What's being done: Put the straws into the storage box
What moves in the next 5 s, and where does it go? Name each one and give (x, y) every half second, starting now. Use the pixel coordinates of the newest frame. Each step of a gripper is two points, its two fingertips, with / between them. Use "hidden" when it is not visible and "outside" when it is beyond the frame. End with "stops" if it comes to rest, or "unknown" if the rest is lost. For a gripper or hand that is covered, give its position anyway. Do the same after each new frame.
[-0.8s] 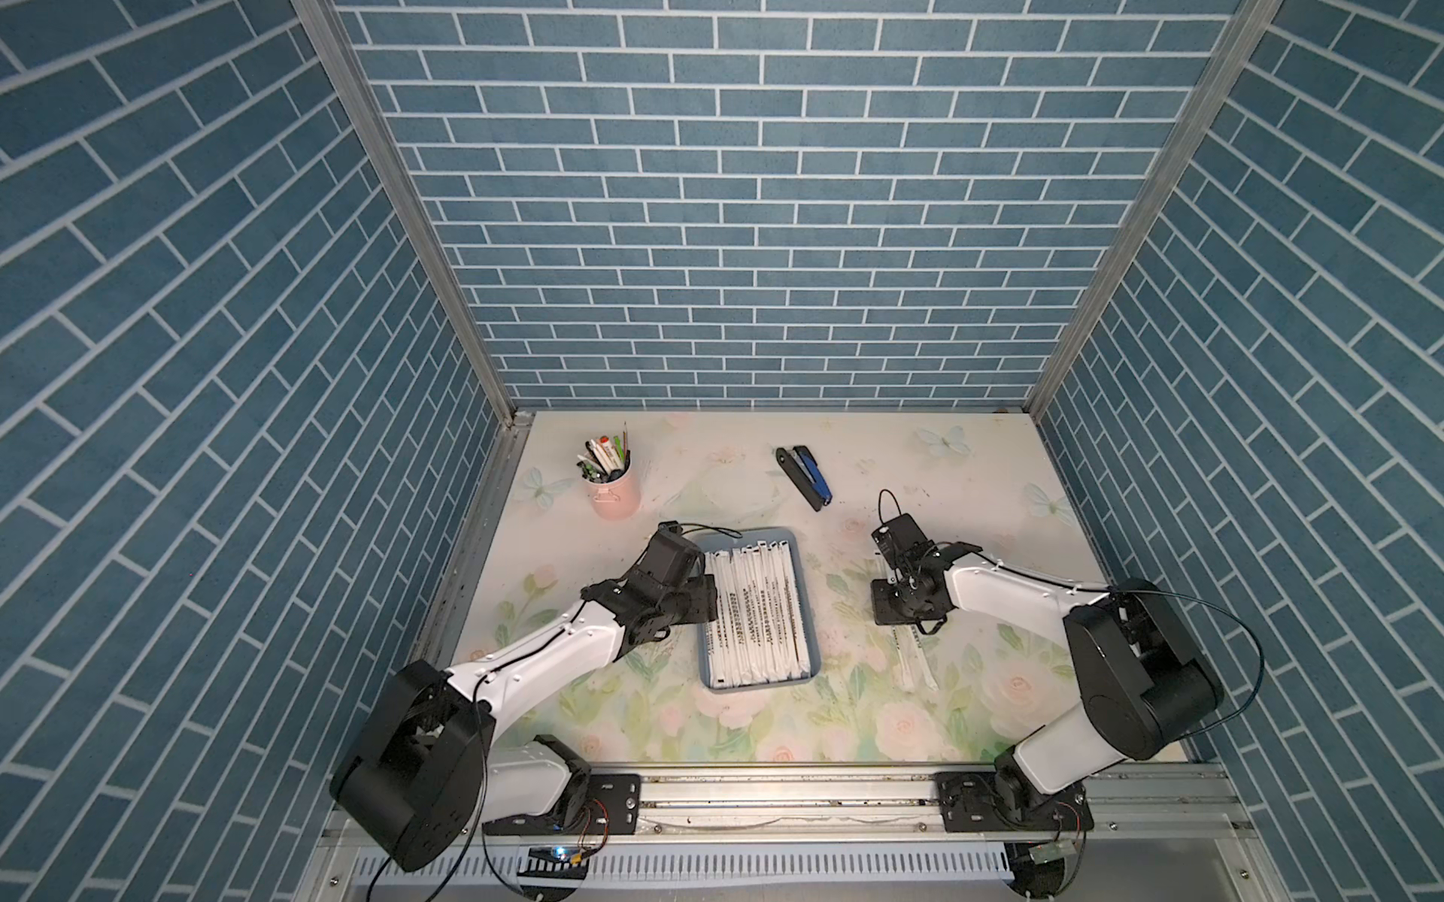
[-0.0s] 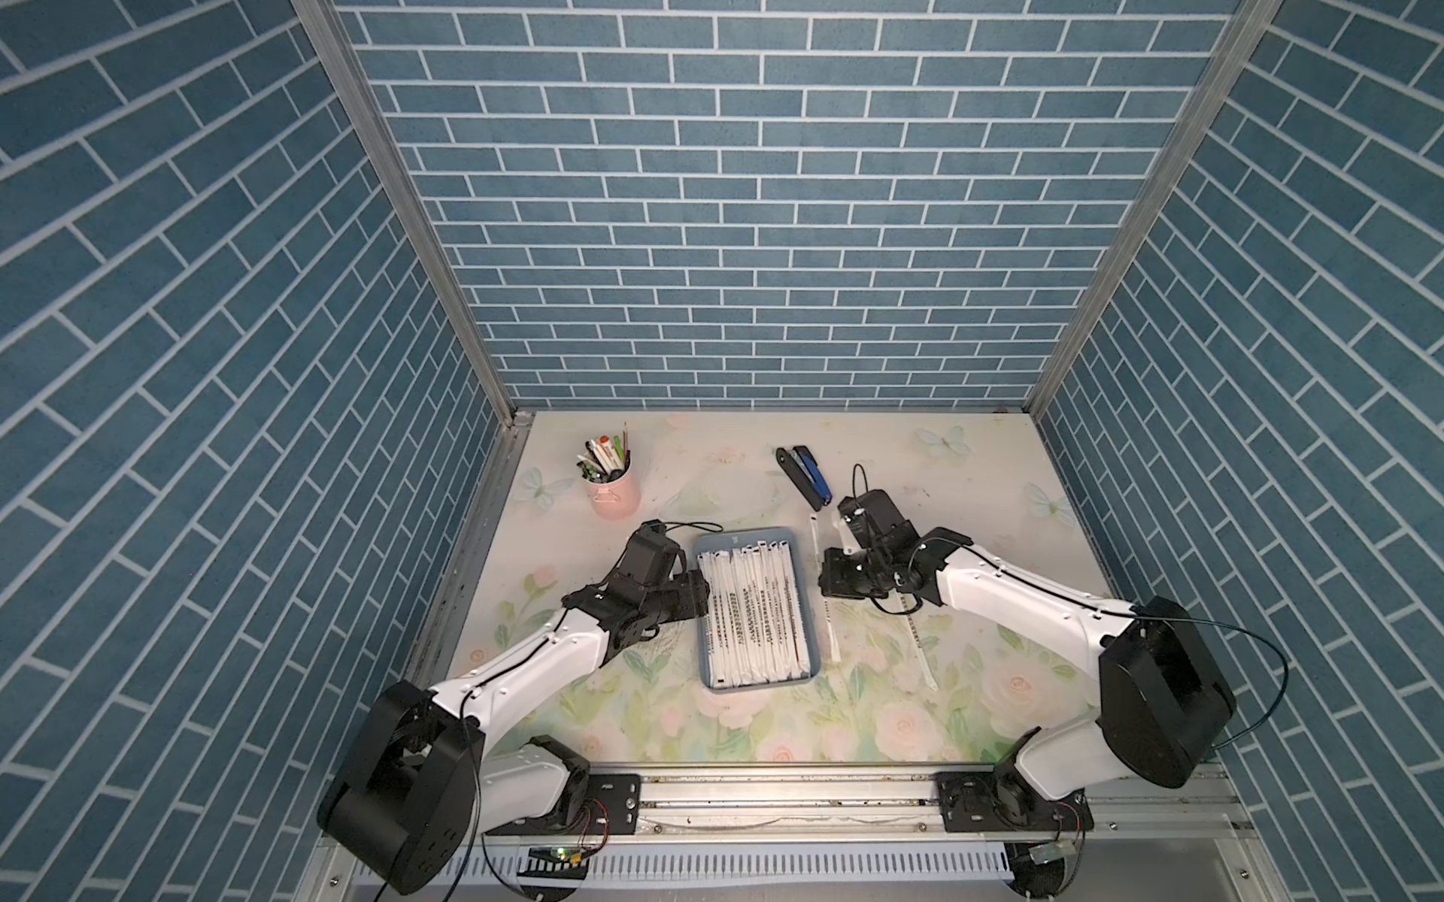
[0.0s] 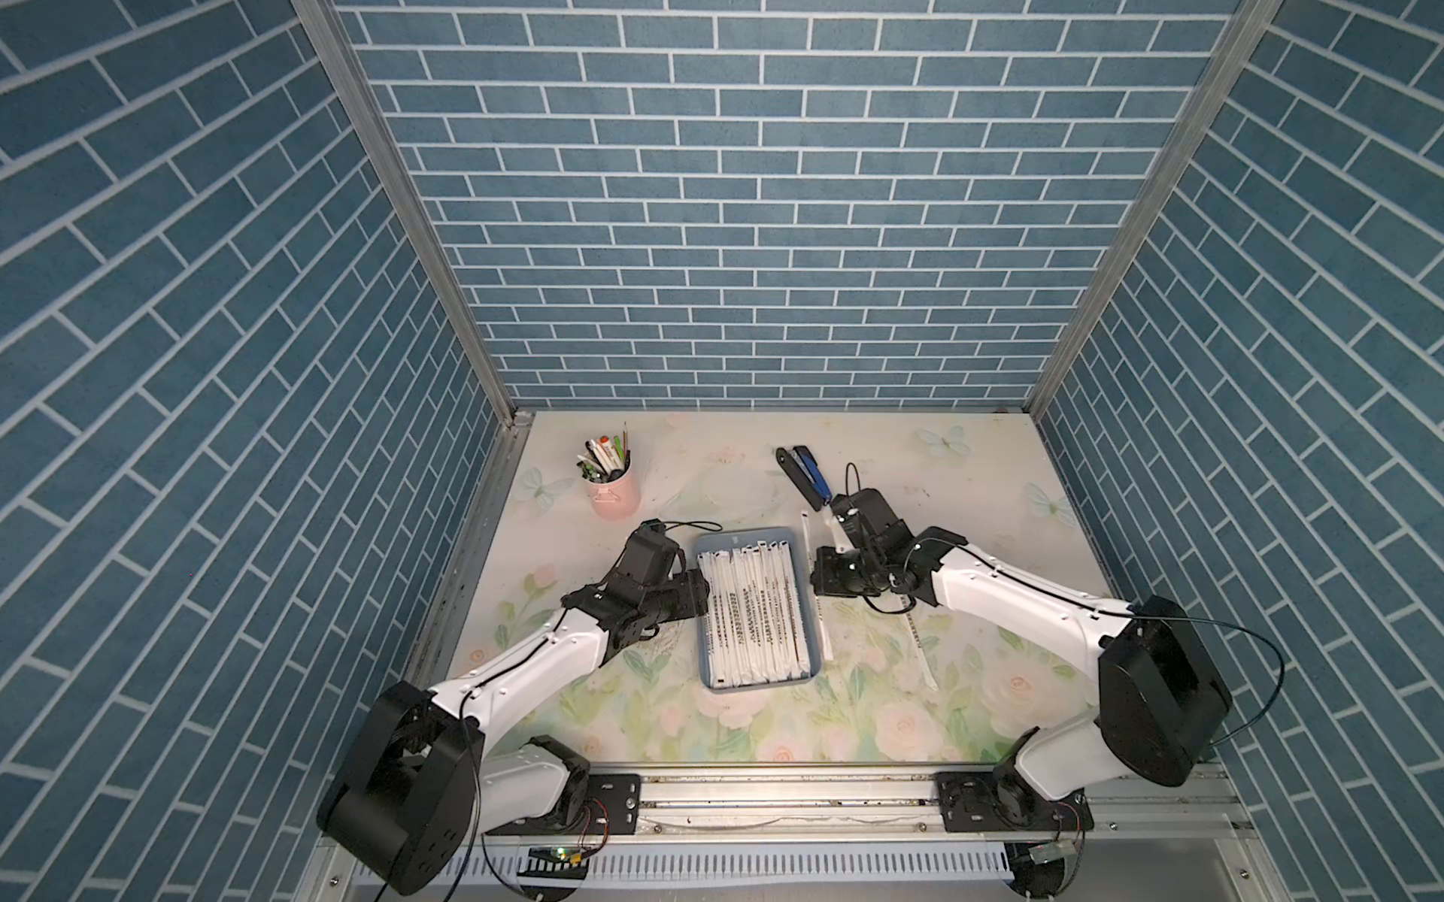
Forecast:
white paper-wrapped straw: (817, 586) (802, 597) (787, 607) stops
white paper-wrapped straw: (911, 622) (911, 622) (911, 622) (911, 622) (911, 622) (911, 622) (911, 622) (902, 615) (836, 605) (772, 600) (774, 612)
robot's left gripper: (672, 595)/(708, 588) (686, 586)/(721, 581) (694, 590)/(729, 585) (696, 588)/(731, 584) (728, 584)/(764, 586) (769, 589)/(806, 596) (778, 592)/(814, 601) (769, 582)/(807, 590) (709, 562)/(747, 561) (667, 580)/(705, 575) (668, 586)/(705, 580)
robot's right gripper: (812, 580)/(813, 580) (788, 588)/(790, 588) (785, 597)/(787, 597) (791, 589)/(800, 589) (901, 606)/(918, 607) (904, 620)/(918, 621) (906, 623)/(914, 623) (904, 620)/(905, 620) (849, 583)/(850, 583) (765, 601)/(767, 601) (772, 608)/(773, 608)

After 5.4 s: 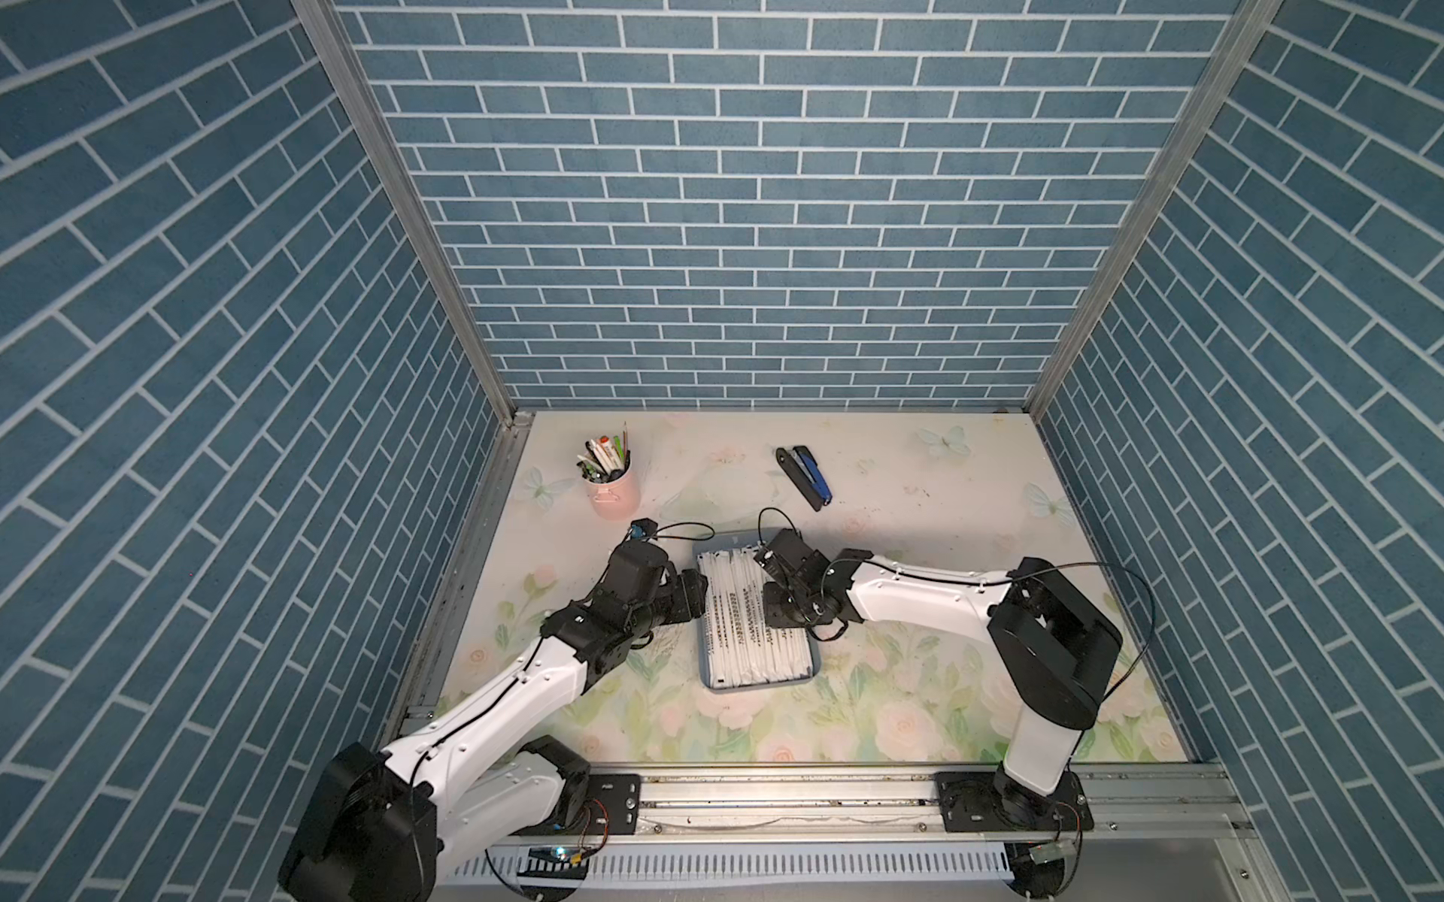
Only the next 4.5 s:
robot's left gripper: (669, 587)/(706, 581) (663, 572)/(701, 567) (635, 549)/(677, 545) (615, 533)/(659, 525) (579, 526)/(624, 510) (537, 547)/(581, 529) (564, 525)/(610, 519) (550, 535)/(607, 527) stops
robot's right gripper: (772, 611)/(783, 610) (790, 566)/(804, 564) (860, 522)/(877, 522) (893, 526)/(917, 527) (969, 511)/(1006, 516) (983, 541)/(1021, 548) (986, 539)/(1025, 546) (975, 532)/(1036, 542) (968, 523)/(1028, 531) (966, 525)/(1026, 533)

